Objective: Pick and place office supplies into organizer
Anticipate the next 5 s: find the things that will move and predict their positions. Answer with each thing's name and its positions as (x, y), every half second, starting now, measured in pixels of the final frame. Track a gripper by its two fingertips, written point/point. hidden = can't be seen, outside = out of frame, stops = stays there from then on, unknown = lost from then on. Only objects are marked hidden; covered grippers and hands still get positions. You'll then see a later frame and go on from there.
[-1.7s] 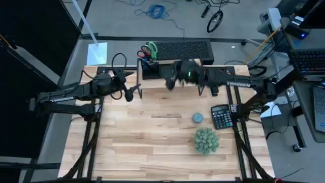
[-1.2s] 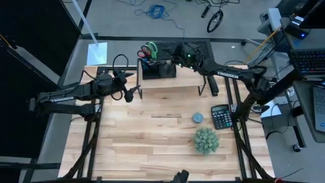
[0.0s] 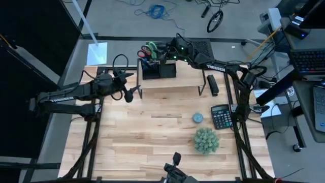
green-handled scissors: (152, 54) (151, 51) (150, 48) (156, 54) (163, 60) (167, 86) (171, 120) (174, 127) (176, 130) stops
left gripper: (134, 74)/(140, 85) (134, 74)/(140, 85) (134, 74)/(140, 85) (134, 74)/(140, 85) (134, 74)/(140, 85) (134, 74)/(140, 85) (134, 74)/(140, 85) (134, 74)/(140, 85) (134, 73)/(140, 85) (134, 72)/(141, 84) (130, 58)/(139, 68)
right gripper: (154, 46)/(153, 55) (153, 46)/(153, 51) (152, 44)/(152, 47) (157, 50)/(156, 53) (162, 56)/(161, 59) (164, 81)/(163, 84) (166, 115)/(166, 118) (170, 122)/(169, 125) (171, 123)/(170, 128) (171, 119)/(170, 128) (171, 112)/(169, 122)

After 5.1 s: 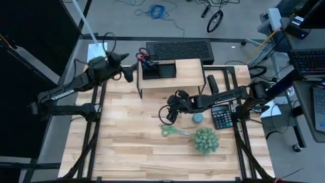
red and black scissors: (146, 58) (146, 58) (146, 58) (146, 58) (146, 58) (142, 54) (140, 57) (140, 77) (141, 84) (141, 86) (141, 88)
left gripper: (129, 54)/(139, 64) (134, 49)/(140, 60) (136, 51)/(141, 59) (138, 52)/(141, 58) (141, 54)/(142, 56) (135, 50)/(136, 52) (131, 54)/(131, 56) (132, 70)/(132, 73) (132, 78)/(132, 80) (132, 80)/(132, 82) (132, 81)/(132, 83)
right gripper: (171, 110)/(169, 121) (166, 120)/(166, 131) (165, 120)/(166, 131) (165, 120)/(165, 131) (165, 120)/(165, 131) (165, 120)/(165, 131) (163, 119)/(164, 130) (150, 107)/(149, 115) (139, 98)/(139, 107) (141, 95)/(140, 101) (142, 91)/(141, 95)

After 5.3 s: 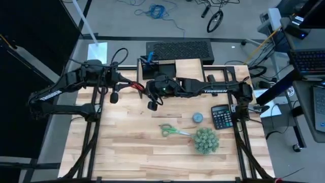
red and black scissors: (141, 88) (155, 97) (162, 109) (168, 121) (173, 133) stops
left gripper: (132, 82)/(132, 84) (132, 76)/(133, 85) (133, 76)/(134, 86) (134, 77)/(134, 87) (135, 78)/(135, 88) (135, 78)/(135, 88) (135, 78)/(135, 88) (136, 77)/(136, 88) (133, 72)/(135, 82) (130, 69)/(134, 78) (130, 69)/(134, 79)
right gripper: (143, 89)/(142, 91) (156, 96)/(156, 99) (163, 107)/(162, 110) (168, 120)/(168, 123) (172, 131)/(172, 134) (172, 128)/(171, 134) (171, 124)/(170, 132) (168, 110)/(167, 119) (158, 73)/(158, 81) (152, 54)/(153, 62) (151, 52)/(152, 59)

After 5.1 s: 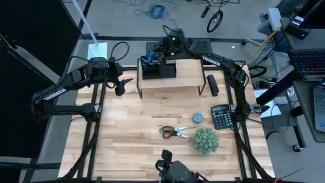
blue pen: (149, 59) (149, 59) (149, 60) (149, 59) (153, 53) (164, 56) (175, 82) (179, 107) (178, 114) stops
right gripper: (150, 52)/(151, 59) (150, 53)/(152, 58) (152, 54)/(153, 57) (152, 54)/(153, 56) (158, 48)/(159, 51) (171, 50)/(172, 53) (177, 77)/(179, 78) (175, 102)/(175, 104) (173, 111)/(172, 113) (171, 110)/(170, 116) (161, 80)/(162, 87)

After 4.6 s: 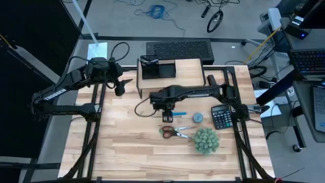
left gripper: (129, 70)/(133, 79) (129, 69)/(133, 79) (129, 62)/(133, 71) (132, 58)/(136, 64) (136, 58)/(139, 63) (141, 58)/(143, 63) (143, 59)/(144, 63) (143, 59)/(144, 63) (144, 60)/(144, 62) stops
right gripper: (170, 109)/(170, 116) (159, 72)/(160, 79) (153, 54)/(154, 62) (151, 51)/(152, 60) (151, 56)/(152, 63) (150, 61)/(153, 67) stops

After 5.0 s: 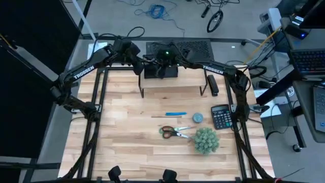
black pen: (151, 63) (149, 61) (145, 58) (143, 61) (144, 63) (151, 67) (166, 81) (174, 114) (179, 119) stops
left gripper: (146, 60)/(146, 62) (143, 58)/(143, 60) (138, 56)/(138, 58) (138, 59)/(138, 61) (138, 61)/(138, 63) (136, 60)/(137, 64) (134, 59)/(136, 68) stops
right gripper: (150, 63)/(152, 68) (150, 63)/(152, 68) (150, 61)/(151, 68) (145, 58)/(145, 68) (144, 61)/(144, 66) (150, 66)/(150, 69) (164, 80)/(164, 82) (172, 112)/(172, 115) (177, 118)/(177, 120) (171, 100)/(171, 104) (164, 82)/(164, 88)

